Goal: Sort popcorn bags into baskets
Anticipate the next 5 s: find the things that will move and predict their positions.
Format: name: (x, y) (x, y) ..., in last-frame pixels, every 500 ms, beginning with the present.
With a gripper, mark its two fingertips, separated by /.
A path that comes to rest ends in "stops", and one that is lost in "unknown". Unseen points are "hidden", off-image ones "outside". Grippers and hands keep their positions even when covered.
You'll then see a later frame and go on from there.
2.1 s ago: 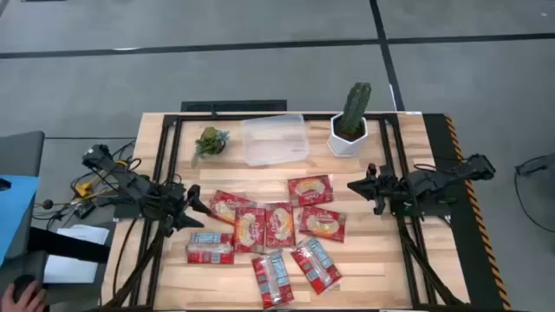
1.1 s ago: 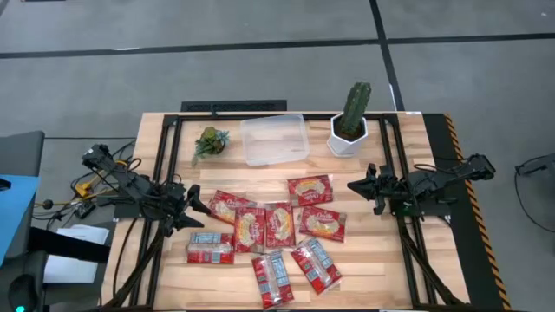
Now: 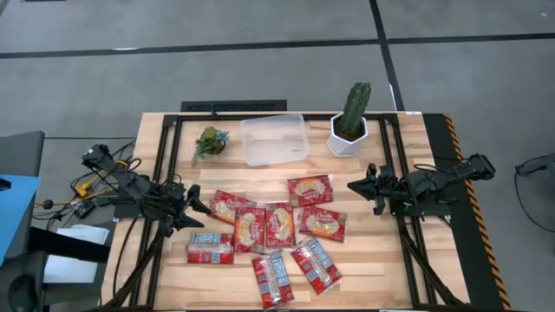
red popcorn bag: (323, 224) (323, 224) (323, 224) (323, 224) (323, 224) (323, 224) (323, 224) (323, 224) (322, 223) (317, 210) (296, 162)
robot's left gripper: (211, 214)/(203, 225) (210, 176)/(209, 180) (207, 170)/(208, 174) (205, 173)/(198, 176) (193, 162)/(183, 166) (190, 164)/(182, 170) (193, 165)/(188, 170) (195, 165)/(191, 171) stops
robot's right gripper: (348, 186)/(348, 184) (350, 181)/(350, 179) (357, 171)/(356, 170) (370, 155)/(369, 154) (362, 158)/(362, 153) (340, 186)/(344, 176) (341, 208)/(348, 197) (330, 217)/(332, 205) (328, 219)/(329, 208) (332, 212)/(332, 211) (302, 173)/(302, 173)

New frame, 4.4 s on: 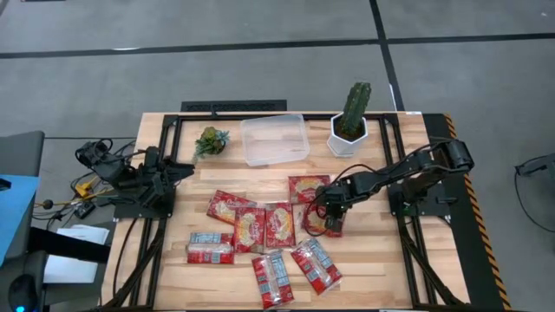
red popcorn bag: (322, 220) (300, 172) (279, 123) (290, 137) stops
robot's right gripper: (331, 212)/(331, 211) (311, 190)/(311, 190) (288, 126)/(288, 126) (297, 135)/(299, 135) (300, 137)/(308, 133) (315, 179)/(319, 167) (318, 182)/(321, 170) (324, 180)/(324, 178) (322, 181)/(322, 181) (313, 185)/(315, 177) (314, 193)/(317, 182)

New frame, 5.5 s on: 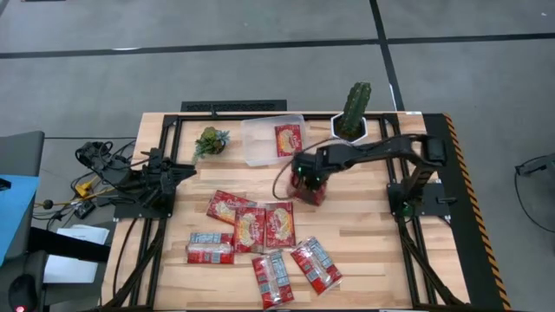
red popcorn bag: (308, 188) (267, 145) (259, 142) stops
red popcorn bag: (279, 224) (279, 224) (279, 224) (279, 224) (279, 224) (280, 222) (281, 218) (282, 213) (280, 181) (271, 145) (259, 139)
robot's right gripper: (308, 185)/(308, 184) (264, 136)/(265, 136) (261, 142)/(263, 141) (264, 137)/(273, 134) (293, 186)/(299, 175) (292, 218)/(304, 210) (284, 224)/(297, 218) (289, 214)/(290, 214) (288, 178)/(288, 178) (283, 136)/(283, 135) (268, 138)/(269, 137)

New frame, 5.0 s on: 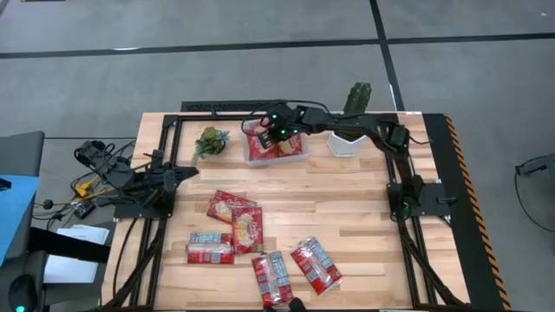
red popcorn bag with blue label: (316, 265) (316, 265) (316, 265) (316, 265) (316, 265) (311, 249) (307, 231) (305, 226) (305, 227) (300, 209) (288, 152)
robot's right gripper: (268, 137)/(269, 137) (274, 139)/(283, 132) (316, 210)/(323, 199) (325, 255)/(333, 245) (319, 262)/(328, 252) (318, 247)/(318, 247) (310, 216)/(310, 216) (308, 222)/(316, 209) (308, 224)/(313, 216) (304, 213)/(305, 213) (292, 145)/(292, 145)

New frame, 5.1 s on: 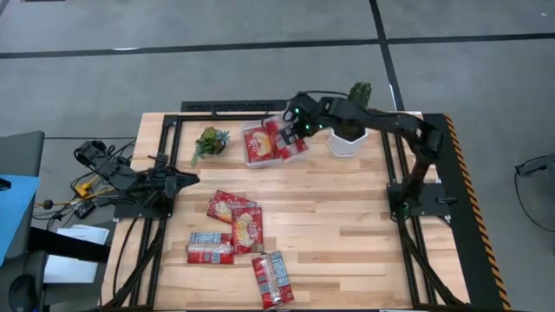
red popcorn bag: (247, 230) (247, 230) (247, 230) (247, 230) (247, 230) (246, 232) (246, 231) (259, 183) (263, 133) (261, 141) (260, 143)
robot's left gripper: (199, 176)/(200, 179) (199, 174)/(200, 178) (204, 195)/(206, 200) (227, 223)/(232, 228) (229, 230)/(234, 233) (230, 227)/(234, 231) (233, 226)/(236, 229) (230, 215)/(227, 216) (226, 209)/(225, 210) (225, 209)/(226, 211) (210, 206)/(217, 210)
robot's right gripper: (294, 133)/(294, 133) (294, 136)/(298, 135) (290, 149)/(298, 142) (271, 211)/(280, 202) (255, 226)/(266, 219) (246, 228)/(257, 223) (252, 221)/(252, 221) (267, 164)/(268, 163) (271, 129)/(271, 129) (258, 133)/(265, 131) (267, 161)/(273, 154)

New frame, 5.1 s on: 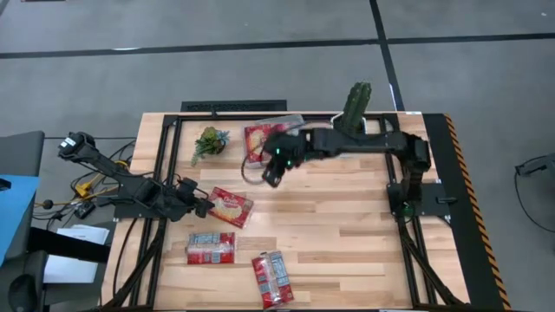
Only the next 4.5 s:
red popcorn bag: (229, 207) (235, 208) (240, 209) (246, 211) (246, 213) (247, 206) (258, 162) (282, 137) (288, 137) (287, 138)
robot's left gripper: (208, 203)/(216, 206) (213, 209)/(221, 213) (217, 212)/(225, 216) (220, 212)/(227, 217) (221, 212)/(228, 216) (227, 213)/(232, 216) (227, 203)/(228, 205) (227, 200)/(227, 202) (227, 199)/(227, 200) (217, 225)/(218, 232)
robot's right gripper: (267, 169)/(272, 161) (259, 198)/(264, 189) (252, 197)/(256, 187) (253, 204)/(256, 194) (256, 214)/(257, 209) (257, 205)/(257, 205) (267, 161)/(267, 161) (294, 133)/(294, 133) (293, 132)/(297, 131) (290, 162)/(299, 154)

